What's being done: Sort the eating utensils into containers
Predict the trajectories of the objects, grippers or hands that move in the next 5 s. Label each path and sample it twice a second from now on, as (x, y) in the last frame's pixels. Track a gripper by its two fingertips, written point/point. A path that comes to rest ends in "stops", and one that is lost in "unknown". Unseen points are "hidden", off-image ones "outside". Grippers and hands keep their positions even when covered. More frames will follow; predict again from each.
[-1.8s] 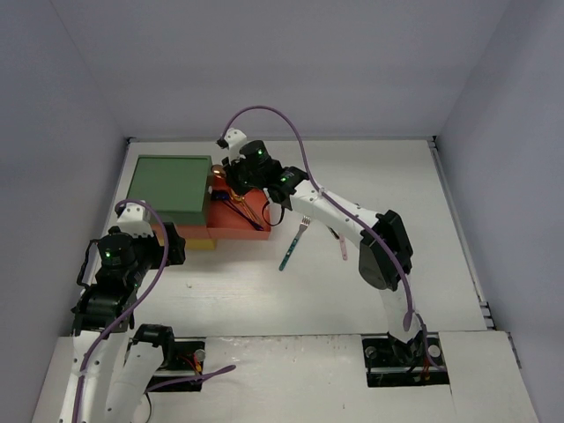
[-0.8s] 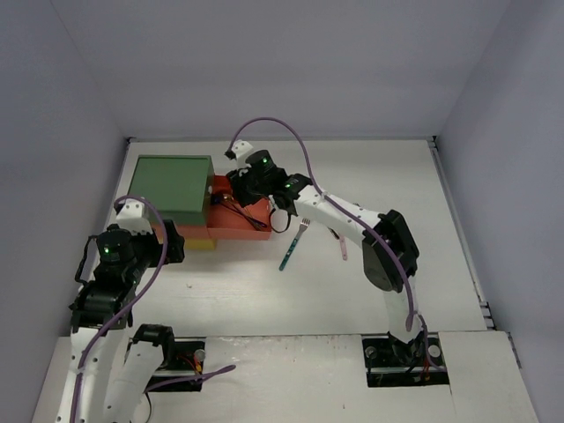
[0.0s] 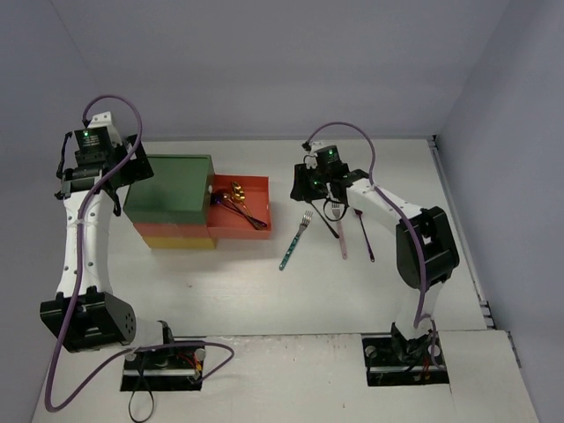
gold spoon: (244, 204) (244, 204) (244, 204) (244, 204) (244, 204) (237, 204) (227, 203) (219, 202) (219, 202) (219, 202) (214, 203)
red drawer: (239, 208) (239, 208) (239, 208) (239, 208) (238, 208) (231, 208) (221, 208) (213, 208) (212, 208) (212, 208) (207, 208)
robot's left gripper: (116, 180)/(146, 171) (123, 178)/(152, 170) (129, 180)/(157, 174) (131, 178)/(160, 173) (132, 177)/(160, 172) (133, 177)/(161, 171) stops
robot's right gripper: (293, 198)/(301, 197) (285, 216)/(291, 214) (277, 216)/(283, 210) (273, 211)/(276, 204) (269, 216)/(271, 207) (269, 213)/(269, 210) (258, 210)/(258, 209) (235, 198)/(235, 197) (232, 197)/(233, 196) (258, 182)/(259, 180) (250, 202)/(251, 201)

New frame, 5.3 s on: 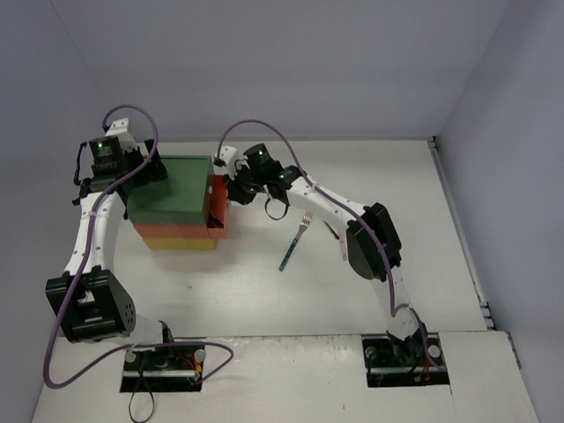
red drawer: (197, 207) (191, 207) (184, 207) stops
green drawer: (175, 190) (175, 190) (175, 190) (175, 190) (175, 190) (175, 190) (175, 190) (175, 190) (181, 190) (207, 192) (223, 192)
robot's right gripper: (229, 198)/(230, 197) (211, 203)/(212, 201) (221, 203)/(224, 198) (212, 198)/(218, 184) (211, 203)/(214, 187) (206, 198)/(208, 182) (207, 198)/(208, 188) (208, 196)/(208, 192) (213, 196)/(214, 193) (243, 198)/(243, 194) (258, 197)/(259, 193)

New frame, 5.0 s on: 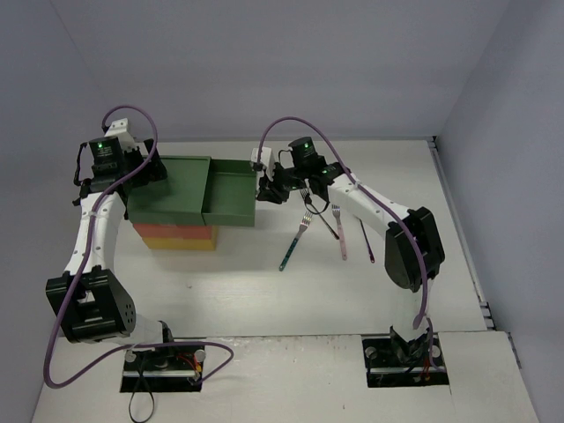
pink-handled fork: (340, 230) (340, 230) (340, 230) (340, 230) (340, 230) (340, 230) (342, 228) (280, 155) (229, 160) (233, 178) (230, 194)
robot's left gripper: (136, 176)/(163, 169) (136, 176)/(163, 169) (136, 176)/(163, 169) (130, 179)/(158, 173) (115, 205)/(150, 199) (135, 236)/(168, 233) (141, 243)/(173, 240) stops
robot's right gripper: (258, 197)/(259, 193) (263, 193)/(263, 191) (267, 196)/(269, 191) (309, 191)/(323, 184) (340, 217)/(352, 217) (340, 227)/(348, 227) (343, 223)/(344, 223) (283, 134)/(284, 133) (226, 164)/(227, 163) (234, 185)/(235, 184) (230, 184)/(241, 176)

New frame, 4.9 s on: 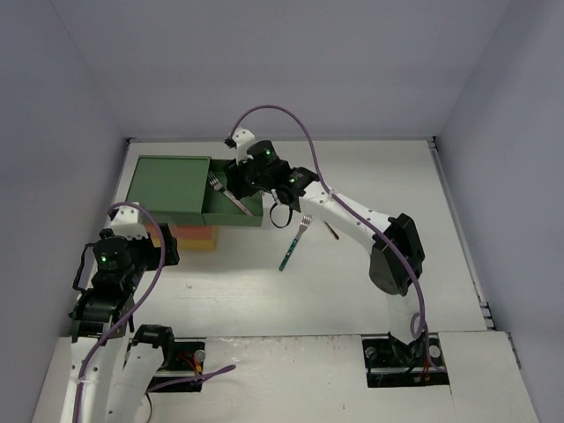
black fork: (319, 213) (319, 213) (319, 213) (319, 213) (320, 213) (315, 200) (294, 169) (250, 147) (243, 176) (238, 195) (238, 195)
robot's right gripper: (230, 186)/(239, 180) (291, 165)/(306, 160) (325, 207)/(337, 205) (323, 227)/(332, 224) (316, 212)/(322, 210) (319, 208)/(319, 208) (295, 165)/(295, 165) (224, 141)/(224, 141) (227, 181)/(227, 181) (227, 185)/(236, 178) (331, 174)/(348, 172)

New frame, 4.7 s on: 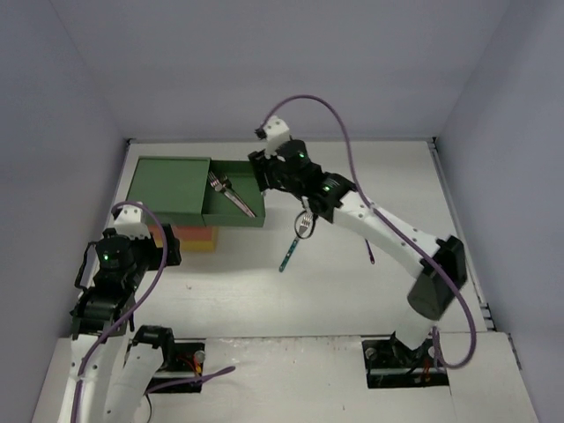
purple fork: (364, 233) (364, 233) (364, 233) (360, 230) (334, 204) (247, 136) (234, 184) (237, 191) stops
robot's right gripper: (259, 170)/(274, 162) (360, 211)/(375, 212) (357, 228)/(367, 229) (359, 224)/(361, 224) (341, 200)/(341, 200) (237, 124)/(237, 124) (229, 178)/(229, 178) (233, 181)/(239, 176) (292, 173)/(311, 170) (297, 224)/(319, 226) (302, 237)/(313, 238)

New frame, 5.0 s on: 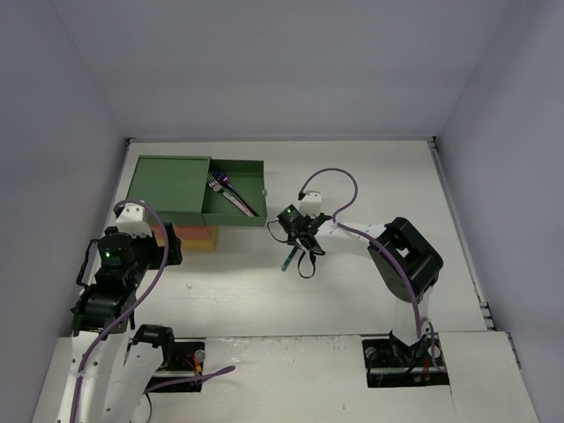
teal-handled fork: (299, 241) (327, 239) (294, 159) (234, 166) (234, 189) (235, 190) (235, 192) (235, 194) (235, 194) (235, 194) (227, 193)
robot's left gripper: (146, 241)/(178, 239) (146, 241)/(178, 239) (147, 241)/(178, 239) (147, 241)/(178, 239) (147, 241)/(178, 239) (145, 242)/(177, 239) (122, 175)/(157, 169) (117, 174)/(147, 167) (124, 176)/(153, 170) (127, 174)/(155, 168) (129, 173)/(157, 168)
robot's right gripper: (302, 237)/(313, 238) (329, 237)/(330, 237) (290, 143)/(292, 142) (224, 164)/(225, 163) (231, 186)/(232, 185) (230, 177)/(245, 164) (300, 154)/(314, 150) (287, 193)/(297, 187) (274, 196)/(279, 187) (266, 199)/(268, 189) (263, 196)/(263, 190)

